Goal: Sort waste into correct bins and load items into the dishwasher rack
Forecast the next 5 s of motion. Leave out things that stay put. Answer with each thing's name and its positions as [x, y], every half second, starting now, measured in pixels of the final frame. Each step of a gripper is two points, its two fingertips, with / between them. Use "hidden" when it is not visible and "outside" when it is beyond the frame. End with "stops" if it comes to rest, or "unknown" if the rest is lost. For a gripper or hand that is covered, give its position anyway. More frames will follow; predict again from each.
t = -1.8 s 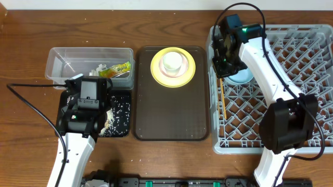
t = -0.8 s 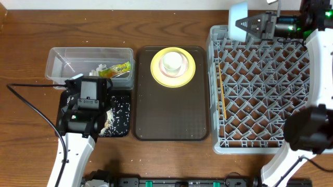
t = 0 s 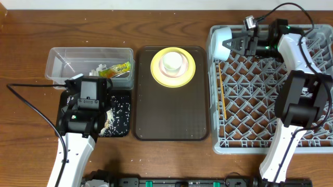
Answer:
light blue bowl: [221, 44] [222, 48] [224, 53] [226, 57] [226, 57] [226, 58] [230, 59] stops
robot's right gripper: [222, 43]/[222, 43] [226, 45]/[226, 45] [243, 52]/[243, 56] [260, 56]/[266, 61] [230, 47]/[231, 47] [223, 57]/[223, 57] [238, 58]/[240, 58] [198, 64]/[222, 60] [171, 73]/[197, 73] [168, 75]/[194, 75] [168, 75]/[194, 75]

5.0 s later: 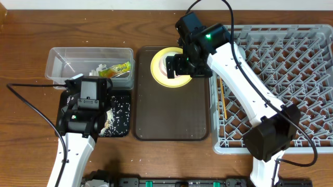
robot's right gripper: [168, 75]/[194, 75] [168, 75]/[194, 75] [168, 75]/[194, 75] [168, 75]/[194, 75] [168, 75]/[194, 75] [168, 75]/[194, 75] [168, 75]/[194, 75] [169, 64]/[180, 64] [160, 49]/[166, 47] [160, 60]/[164, 58] [164, 64]/[167, 63]

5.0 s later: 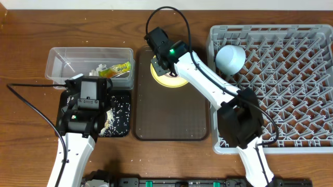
white cup: hidden hidden hidden hidden [214, 80] [217, 90] [217, 88] [217, 88] [222, 83] [227, 85] [231, 90]
robot's right gripper: [164, 64]/[167, 63] [168, 67]/[168, 67] [169, 61]/[169, 61] [209, 73]/[209, 73] [214, 83]/[214, 83] [224, 91]/[224, 91] [224, 88]/[224, 88] [223, 91]/[223, 91] [224, 94]/[224, 94] [229, 101]/[229, 101] [239, 106]/[245, 109]

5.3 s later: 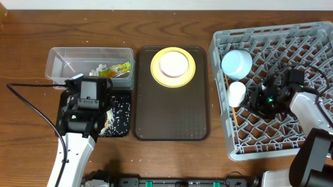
light blue bowl: [237, 64] [241, 62] [241, 62] [241, 62] [241, 62] [237, 60] [229, 57] [228, 56] hidden hidden hidden
white cup: [236, 94] [241, 91] [243, 96] hidden hidden hidden hidden hidden [228, 88] stops
grey dishwasher rack: [280, 90] [284, 88] [284, 88] [284, 88] [284, 88] [280, 87] [273, 85] stops
wooden chopsticks: [231, 98] [236, 96] [236, 96] [236, 96] [235, 96] [230, 93] [221, 88] stops
robot's right gripper: [241, 104]/[249, 109] [247, 89]/[260, 93] [241, 92]/[255, 93] [231, 94]/[245, 93] [228, 111]/[232, 110] [222, 102]/[224, 102] [211, 100]/[214, 99] [208, 98]/[215, 97] [193, 57]/[204, 54] [163, 68]/[174, 63] [157, 75]/[168, 68]

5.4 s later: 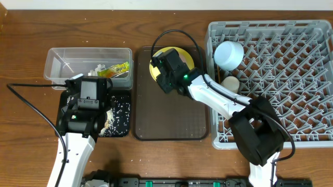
pink bowl: [172, 64] [171, 65] [171, 65] [171, 65] [171, 65] [173, 64] [176, 66] [187, 56] [205, 48] [231, 48] [251, 48]
robot's right gripper: [161, 79]/[166, 74] [164, 81]/[168, 78] [164, 81]/[170, 76] [166, 80]/[171, 76] [166, 79]/[171, 75] [168, 80]/[171, 77] [169, 81]/[172, 78] [167, 72]/[167, 72] [215, 47]/[215, 47] [262, 46]/[262, 46] [256, 50]/[256, 50]

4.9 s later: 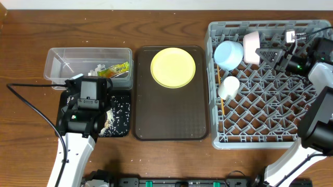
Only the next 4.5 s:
pink bowl: [251, 48] [248, 50] [249, 54] [263, 55] [258, 58] [256, 59] [256, 62] [257, 68] [258, 70] hidden
robot's right gripper: [256, 50]/[256, 50] [253, 49]/[253, 49] [253, 55]/[253, 55] [267, 65]/[267, 65] [275, 71]/[278, 76] [269, 54]/[278, 55] [247, 50]/[261, 48] [252, 65]/[262, 64] [232, 39]/[238, 37] [217, 54]/[220, 53]

